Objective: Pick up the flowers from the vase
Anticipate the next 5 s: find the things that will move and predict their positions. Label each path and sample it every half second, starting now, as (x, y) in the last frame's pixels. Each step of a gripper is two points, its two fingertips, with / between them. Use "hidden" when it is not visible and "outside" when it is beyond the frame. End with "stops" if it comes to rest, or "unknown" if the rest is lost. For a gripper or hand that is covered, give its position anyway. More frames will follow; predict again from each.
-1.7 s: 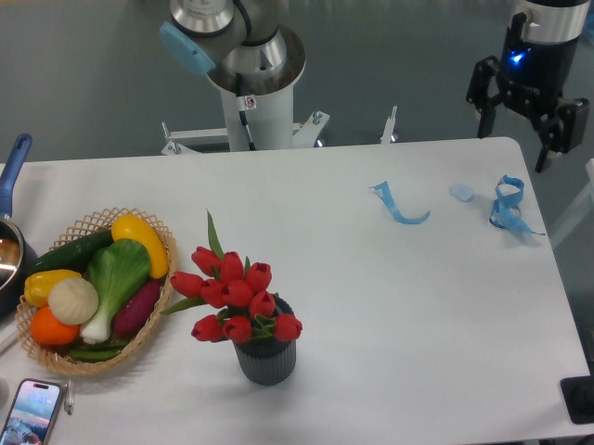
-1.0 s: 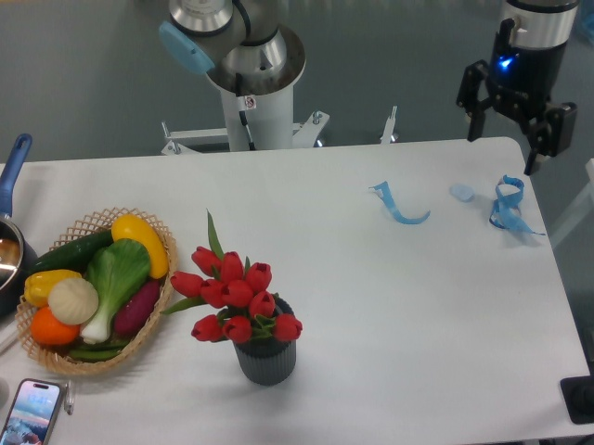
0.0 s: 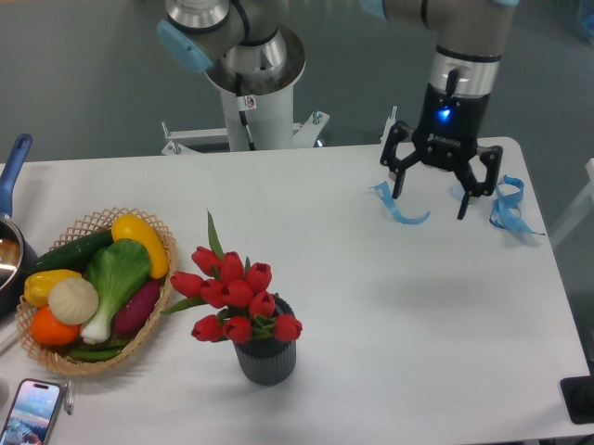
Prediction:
dark gray ribbed vase: (265, 340) (265, 340) (265, 340) (265, 340) (265, 340) (265, 340) (265, 340) (265, 340) (265, 340) (261, 336) (256, 330)
gripper: (459, 215)/(398, 198) (413, 252)/(355, 229) (358, 283)/(304, 254) (308, 299)/(261, 265) (284, 316)/(240, 279) (279, 315)/(235, 278) (274, 316)/(230, 278) (270, 317)/(226, 278) (271, 322)/(229, 283) (257, 318)/(236, 298) (259, 314)/(241, 297)

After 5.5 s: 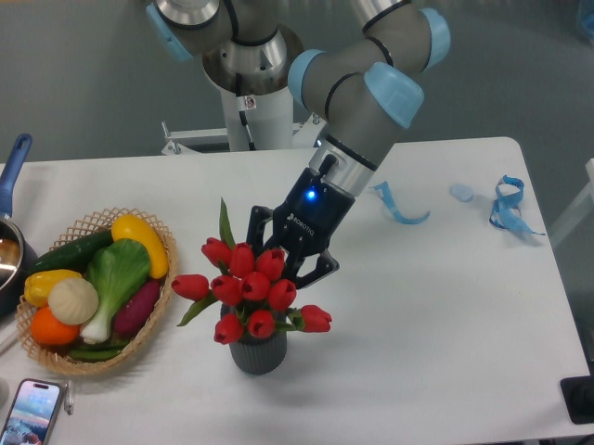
red tulip bouquet: (251, 290) (268, 272) (284, 254) (307, 241) (311, 283) (350, 354) (351, 362) stops
gripper: (269, 302)/(249, 285) (281, 283)/(258, 266) (286, 271)/(262, 253) (308, 255)/(281, 236) (326, 248)/(297, 229) (356, 247)/(343, 239) (427, 241)/(410, 233) (479, 256)/(413, 232) (535, 241)/(464, 234) (500, 263)/(435, 253) (451, 303)/(393, 286)

